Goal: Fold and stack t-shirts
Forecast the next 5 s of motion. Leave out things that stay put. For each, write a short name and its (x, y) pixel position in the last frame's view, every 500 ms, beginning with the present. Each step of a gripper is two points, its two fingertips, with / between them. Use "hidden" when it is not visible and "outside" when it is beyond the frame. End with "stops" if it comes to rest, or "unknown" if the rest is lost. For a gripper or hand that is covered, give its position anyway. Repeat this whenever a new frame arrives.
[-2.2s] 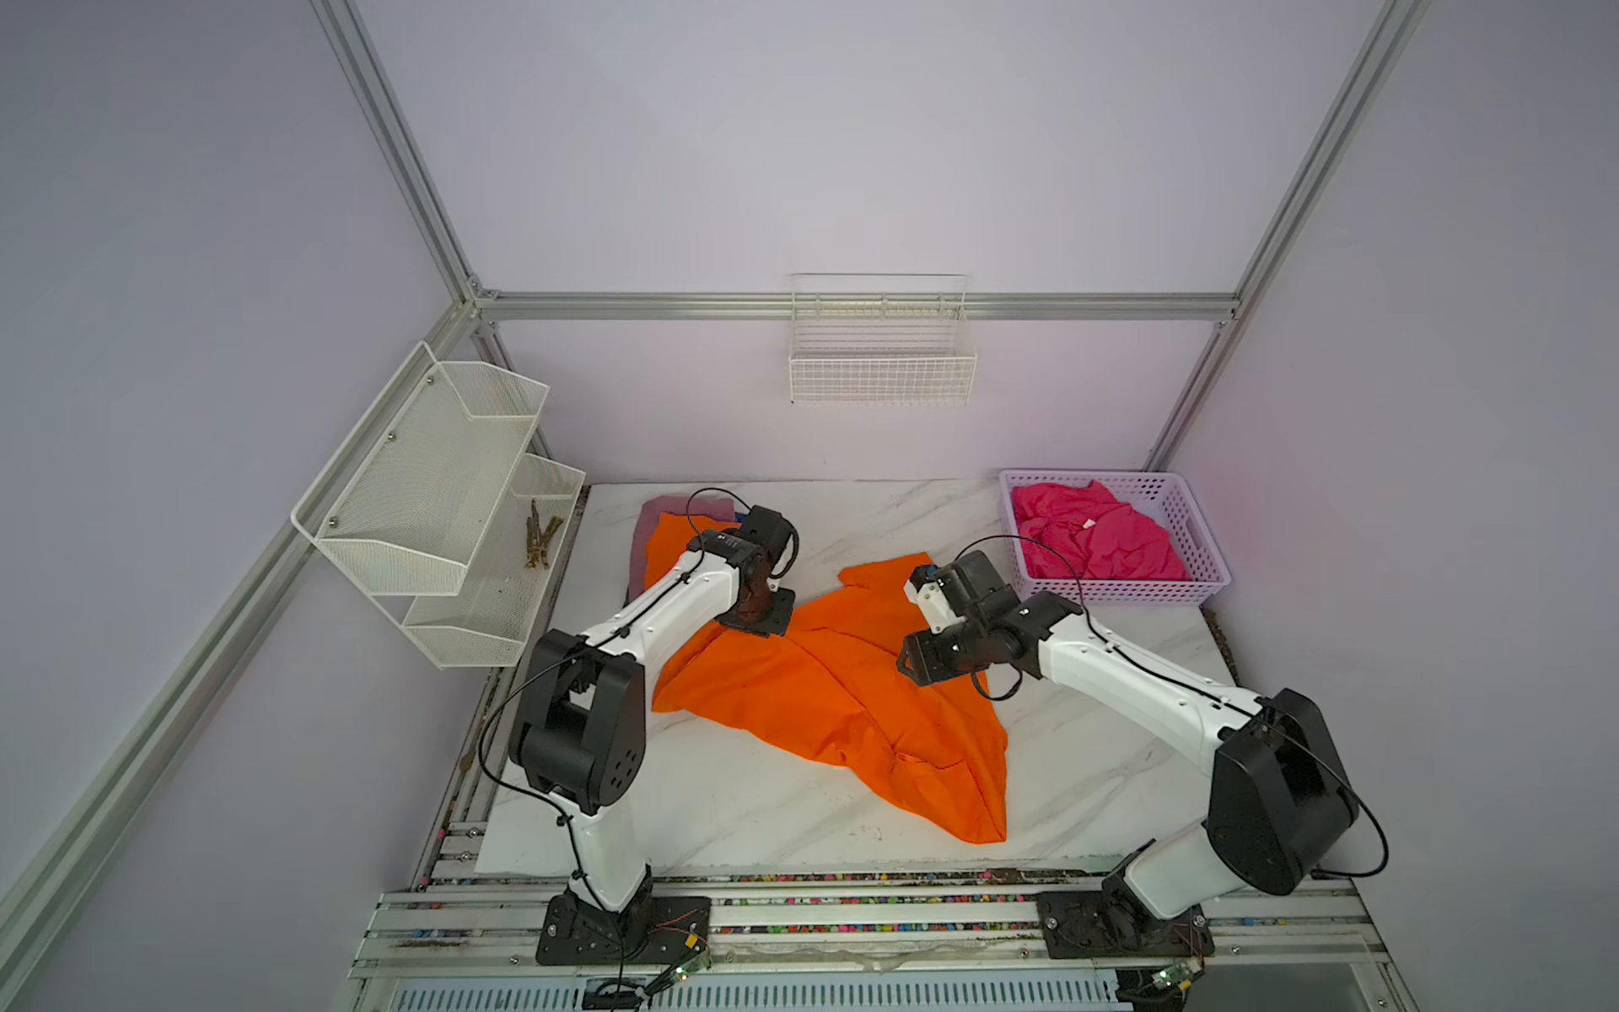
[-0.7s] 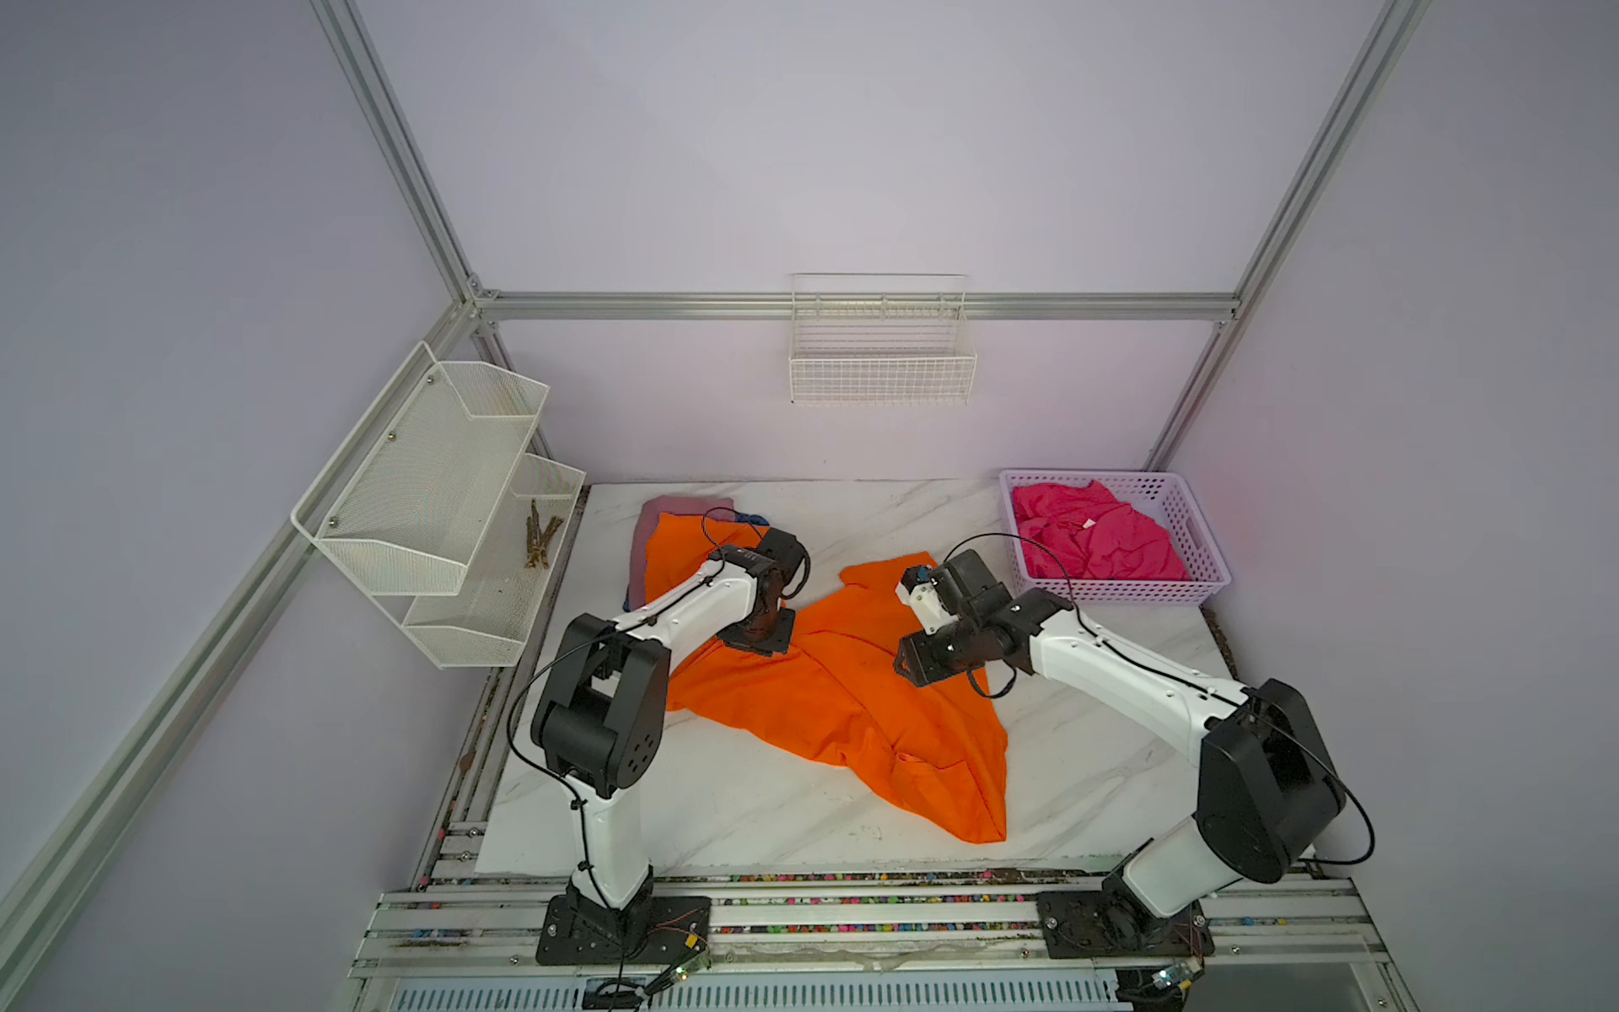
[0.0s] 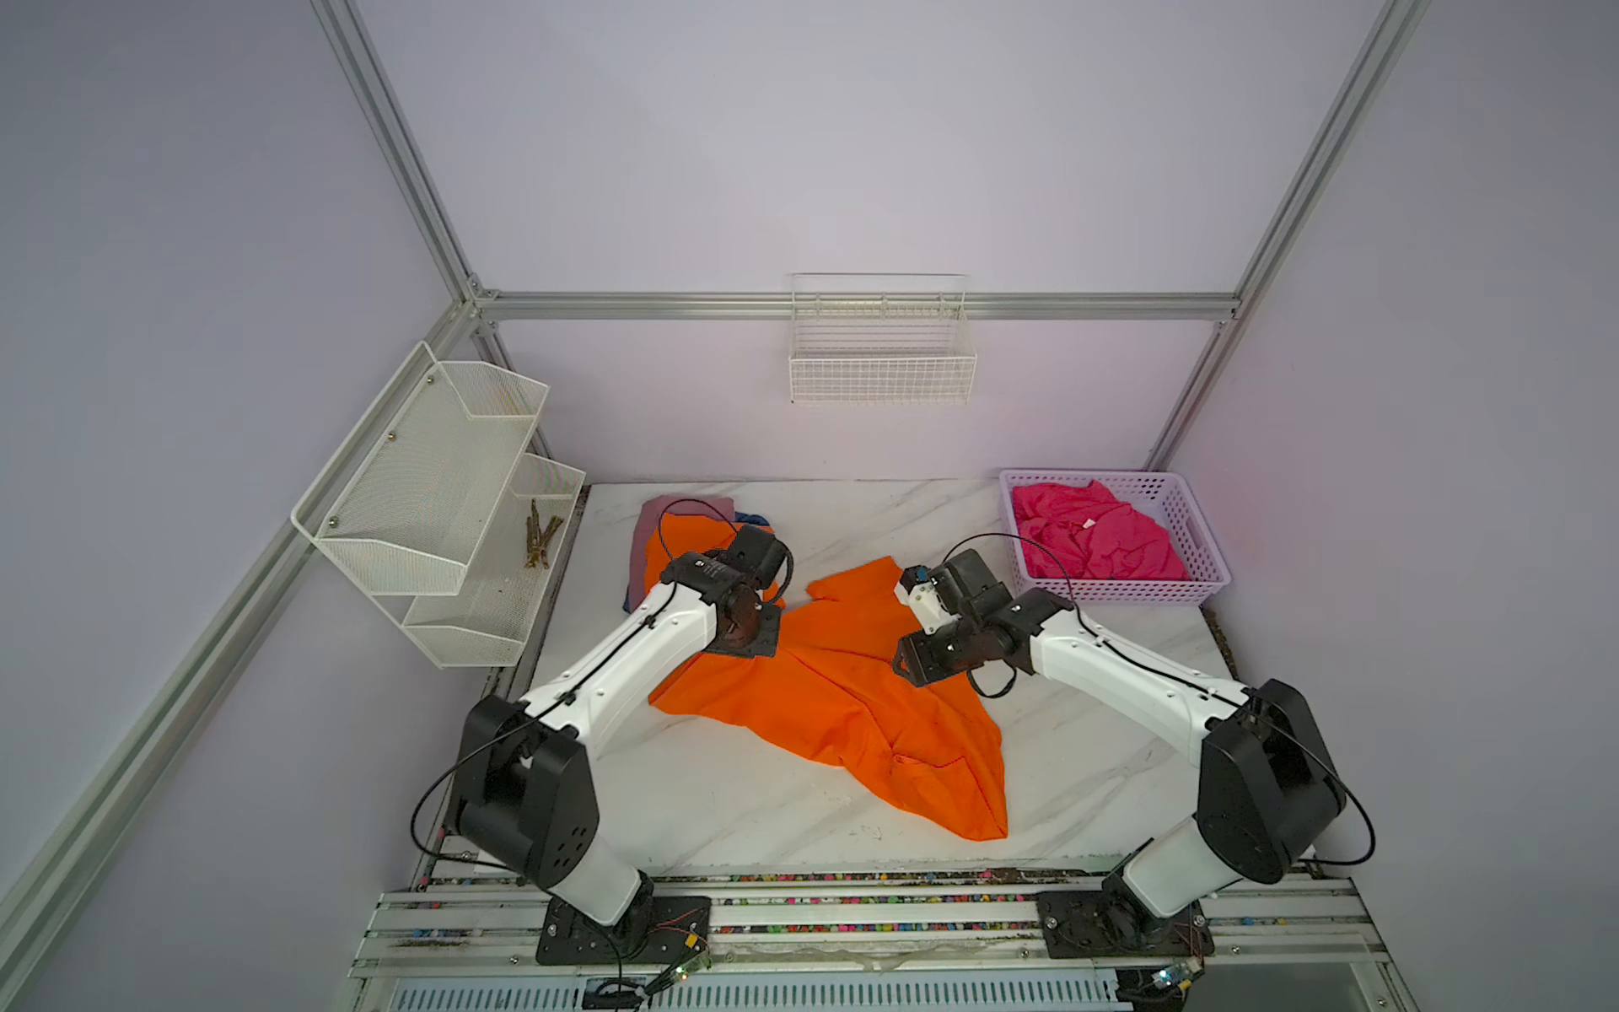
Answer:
orange t-shirt: (865, 696) (860, 708) (859, 710) (854, 715) (850, 713) stops
robot's left gripper: (748, 643)/(748, 643) (728, 708)/(736, 708) (738, 736)/(750, 736) (735, 757)/(740, 757) (737, 803)/(758, 803) (736, 821)/(757, 819) (732, 829)/(755, 827) (731, 832)/(758, 830) (753, 835)/(754, 835) (739, 851)/(740, 851) (734, 861)/(735, 861)
robot's right gripper: (892, 669)/(916, 660) (877, 660)/(899, 652) (875, 660)/(897, 651) (871, 663)/(893, 654) (870, 661)/(892, 652) (883, 662)/(907, 651) (890, 660)/(914, 649) (892, 668)/(916, 657) (895, 680)/(920, 669) (895, 782)/(918, 763) (918, 789)/(947, 770)

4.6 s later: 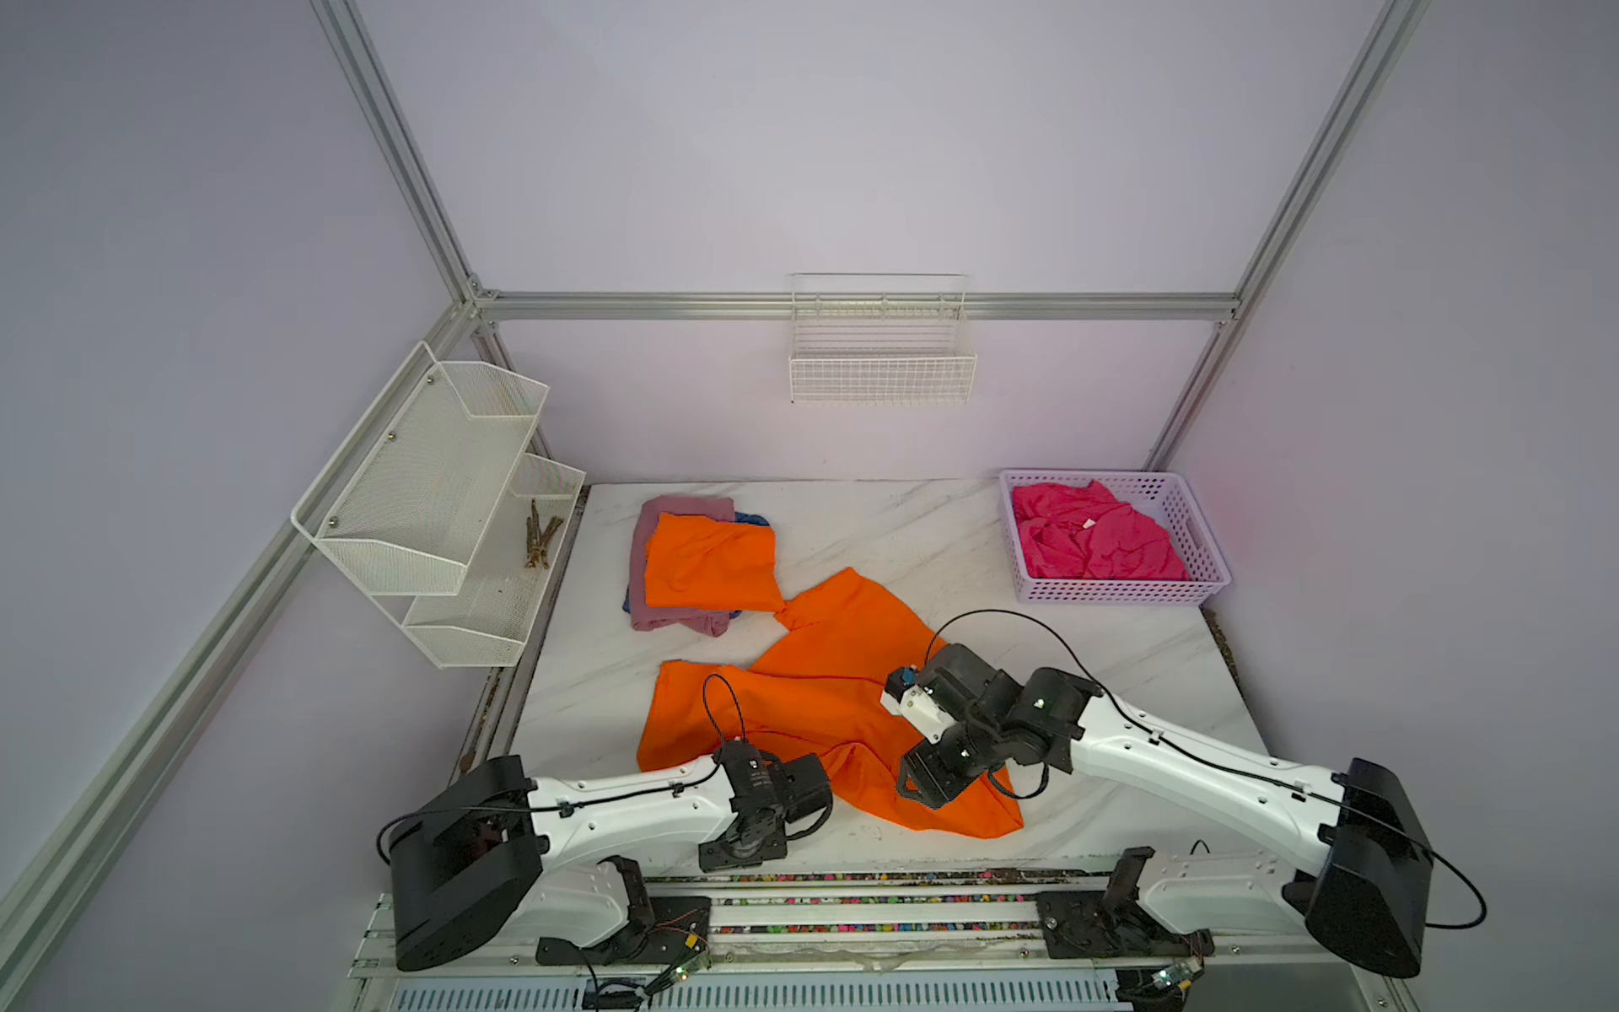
orange t-shirt: (840, 716) (837, 716) (834, 716) (832, 716) (832, 716) (832, 716) (826, 706) (835, 675) (928, 662) (1019, 655) (1019, 656)
robot's left gripper: (739, 853)/(739, 853) (730, 864)/(731, 864) (727, 866)/(727, 866) (729, 863)/(729, 863) (731, 863)/(731, 862) (729, 864)/(729, 864) (728, 864)/(728, 864) (736, 745)/(736, 745) (567, 635)/(568, 635) (728, 636)/(728, 636) (839, 589)/(866, 599)
robot's right gripper: (899, 791)/(923, 771) (923, 786)/(953, 768) (955, 787)/(989, 780) (957, 793)/(992, 790) (954, 789)/(988, 787) (951, 794)/(981, 791) (959, 770)/(960, 770) (964, 622)/(965, 622) (1091, 532)/(1092, 532) stops

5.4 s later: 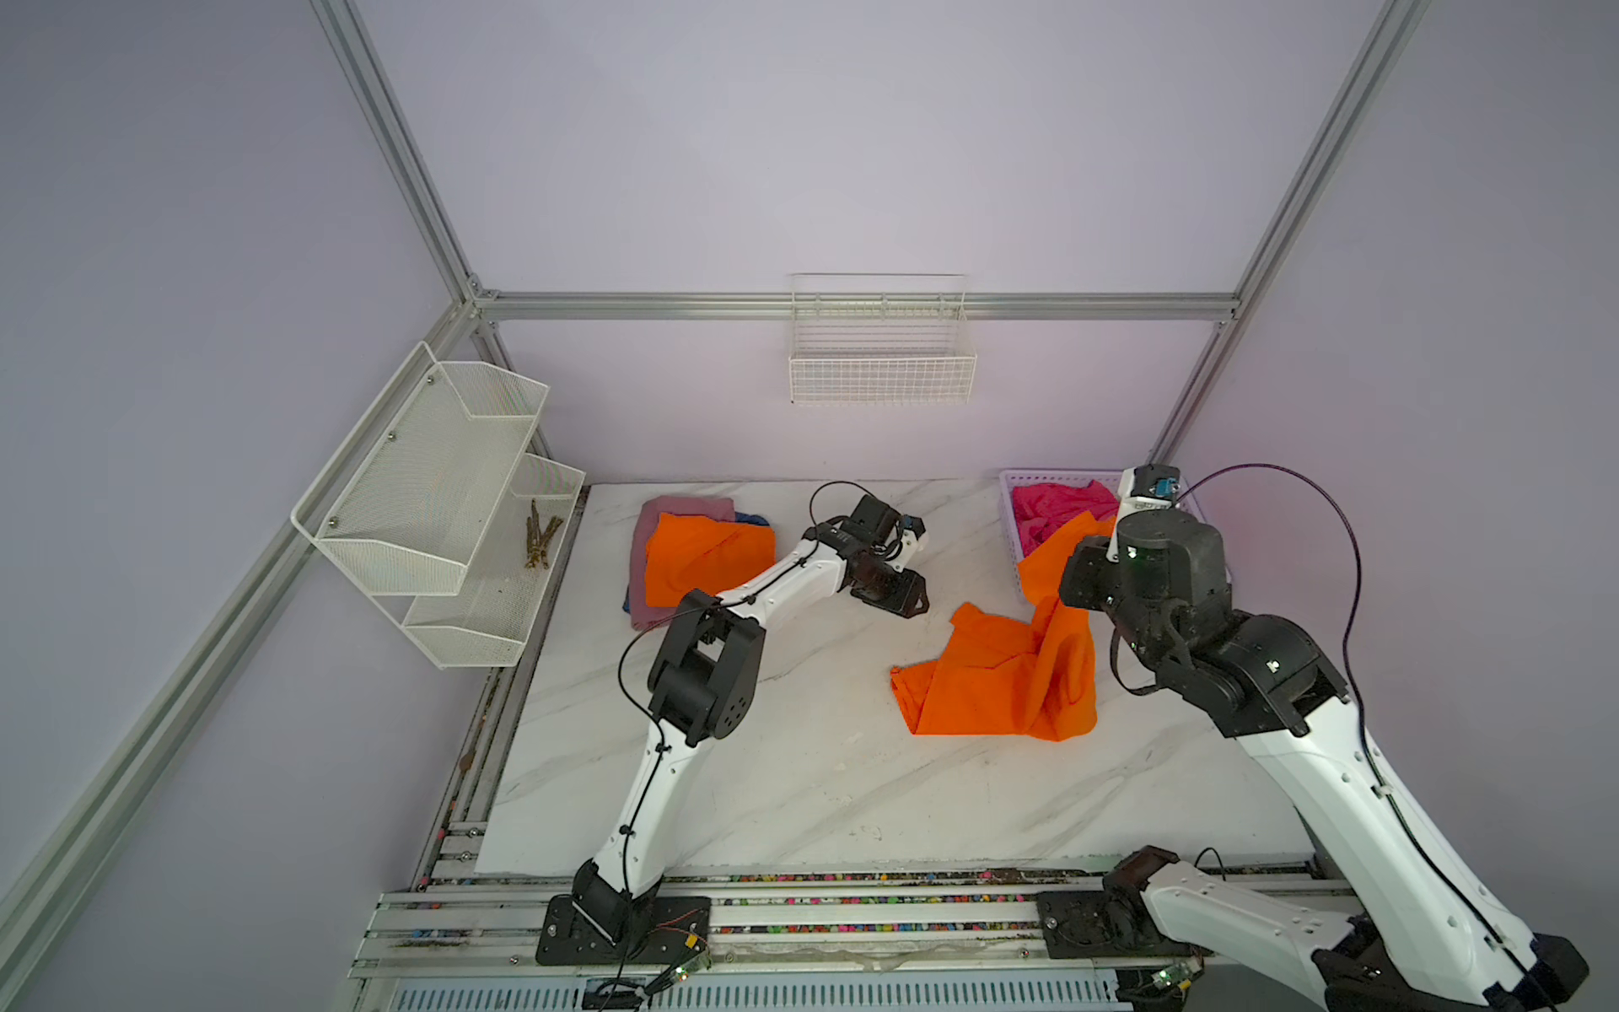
orange t-shirt: (1019, 658) (1022, 658) (1022, 658) (1022, 658) (1005, 644) (962, 609) (919, 574) (892, 569) (888, 553) (900, 565) (911, 533)
robot's left gripper: (907, 600)/(929, 607) (943, 615)/(964, 620) (948, 621)/(969, 624) (955, 616)/(975, 619) (968, 624)/(968, 624) (931, 622)/(932, 622) (753, 464)/(753, 463) (676, 458)/(676, 458) (673, 445)/(674, 445) (697, 476)/(698, 476) (667, 500)/(668, 500)
robot's right gripper: (1086, 541)/(1088, 542) (1093, 547)/(1095, 547) (1101, 551)/(1102, 552) (1102, 551)/(1104, 552) (1106, 551)/(1107, 552) (1098, 563)/(1099, 563) (1107, 542)/(1108, 542) (1098, 516)/(1099, 516) (1104, 479)/(1106, 479) (1097, 476)/(1098, 477) (1111, 524)/(1113, 524)

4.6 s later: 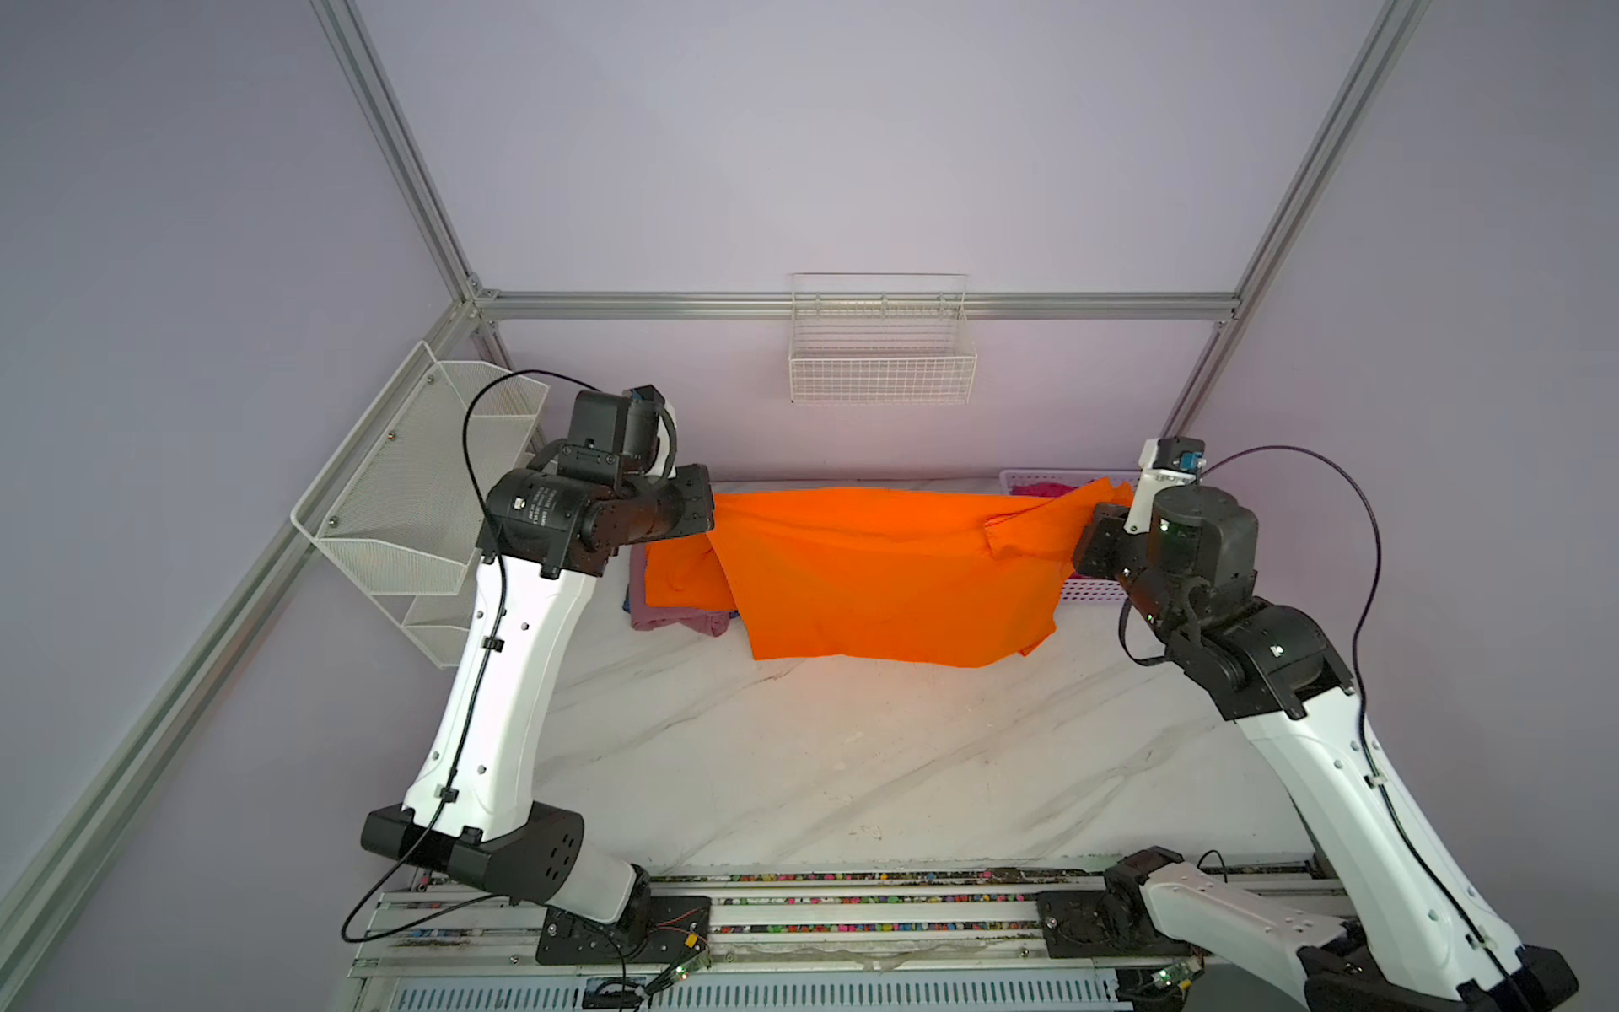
orange t-shirt: (903, 569) (913, 524) (922, 479) (906, 592) (897, 694) (903, 711) stops
robot's left gripper: (698, 500)/(699, 500) (665, 495)/(665, 495) (679, 435)/(679, 435) (693, 585)/(693, 585) (745, 808)/(745, 808) (751, 826)/(751, 826) (744, 822)/(745, 822) (753, 810)/(753, 810) (729, 821)/(729, 821) (719, 827)/(724, 826) (729, 801)/(740, 799)
robot's right gripper: (1100, 507)/(1101, 508) (1082, 511)/(1083, 511) (1044, 366)/(1045, 366) (1058, 672)/(1059, 672) (1040, 766)/(1041, 766) (1049, 764)/(1051, 765) (1042, 746)/(1081, 752) (1034, 768)/(1069, 773) (1025, 767)/(1063, 776) (1042, 793)/(1082, 798) (1034, 779)/(1073, 786)

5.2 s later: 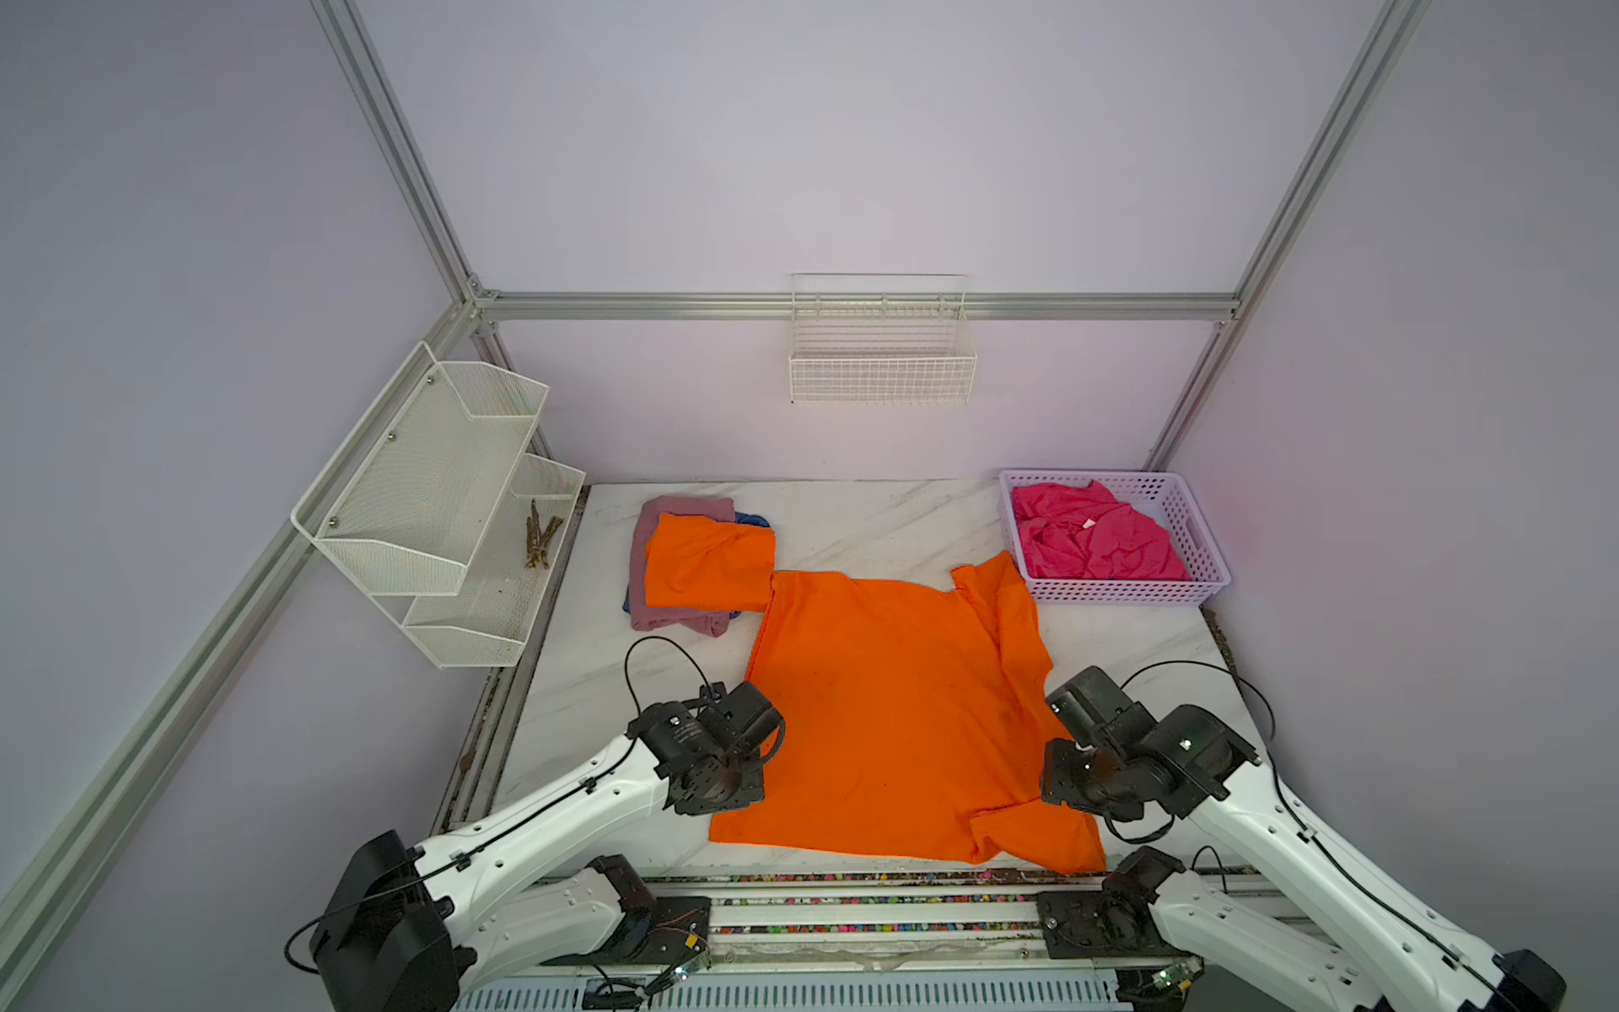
robot's left gripper: (728, 792)/(739, 790) (737, 796)/(747, 795) (770, 770)/(781, 770) (788, 760)/(798, 761) (791, 732)/(792, 732) (793, 666)/(794, 666) (831, 639)/(831, 639) (830, 622)/(831, 622) (791, 623)/(792, 623) (771, 618)/(772, 618) (772, 614)/(772, 614)
robot's right gripper: (1041, 783)/(1081, 793) (1042, 763)/(1085, 775) (1058, 751)/(1099, 769) (1020, 725)/(1050, 736) (1009, 694)/(1010, 694) (986, 640)/(987, 640) (978, 645)/(979, 645) (978, 631)/(979, 631) (987, 638)/(988, 638) stops

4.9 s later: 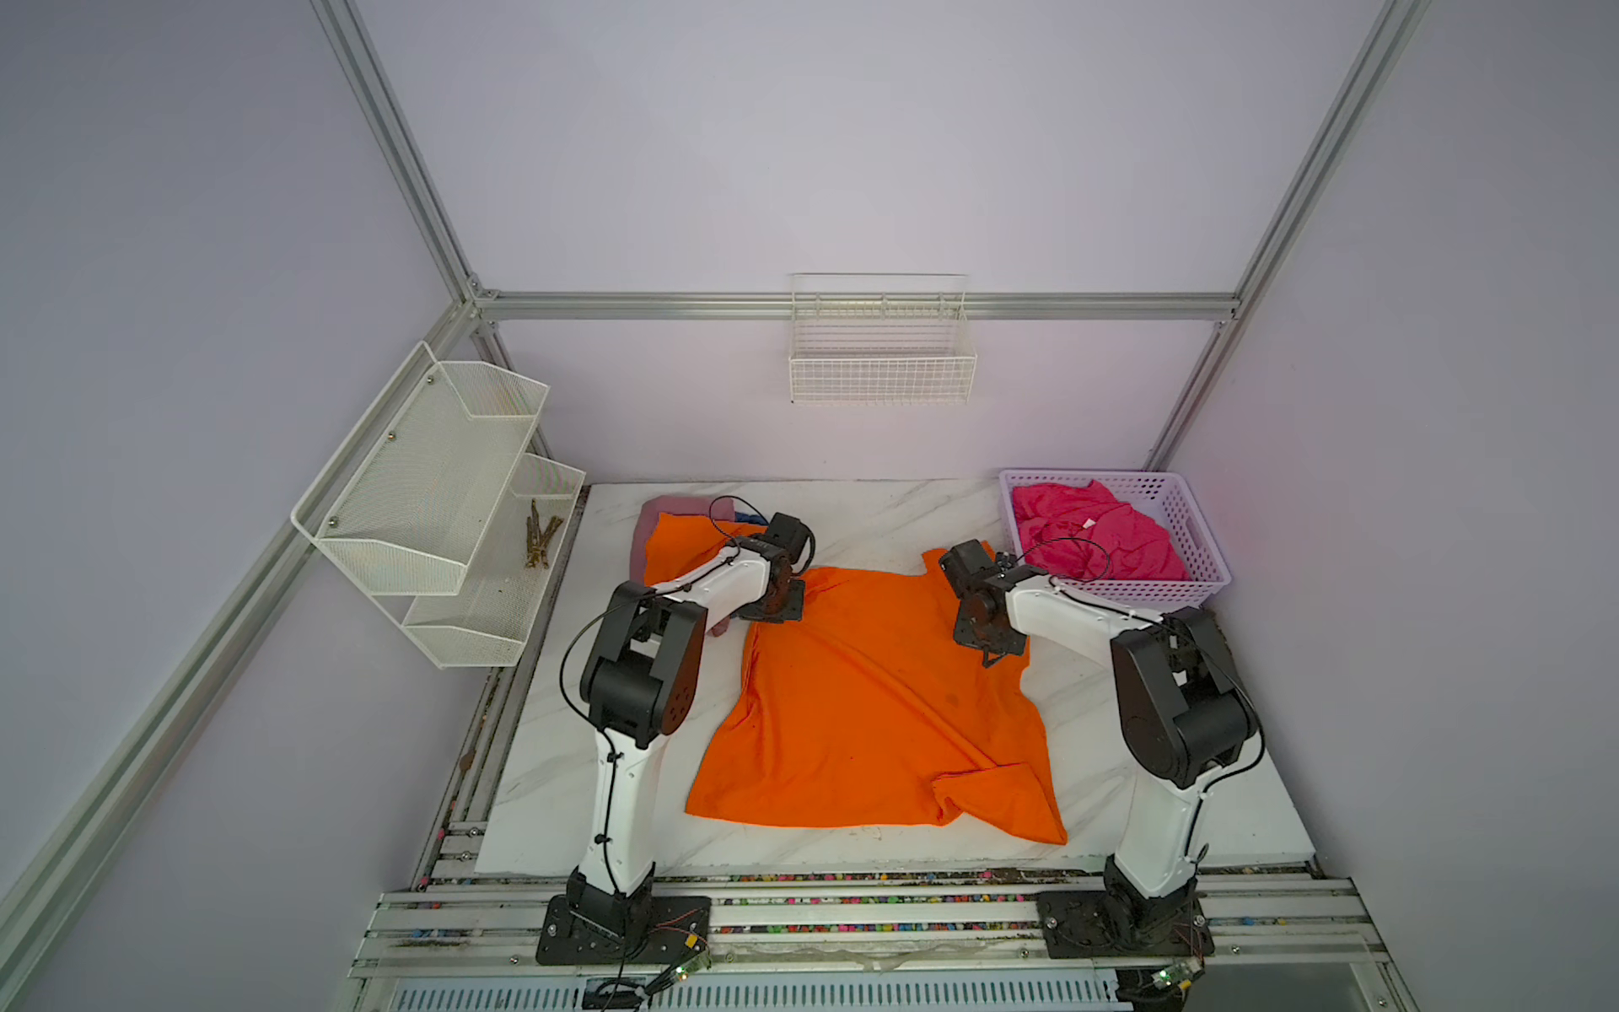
robot's left gripper: (772, 614)/(773, 614) (764, 621)/(764, 621) (775, 580)/(779, 580) (736, 721)/(738, 721) (713, 744)/(716, 743) (704, 773)/(708, 772) (707, 768)/(711, 767) (710, 778)/(714, 778) (710, 786)/(716, 784) (688, 807)/(713, 798) (684, 813)/(714, 802)
robot's right gripper: (992, 637)/(992, 637) (985, 604)/(986, 604) (996, 657)/(1028, 662) (999, 751)/(1034, 759) (1023, 775)/(1061, 786) (1026, 776)/(1061, 788) (1027, 786)/(1061, 803) (1018, 791)/(1054, 806) (1013, 789)/(1050, 805) (1008, 764)/(1045, 779) (1012, 767)/(1049, 781)

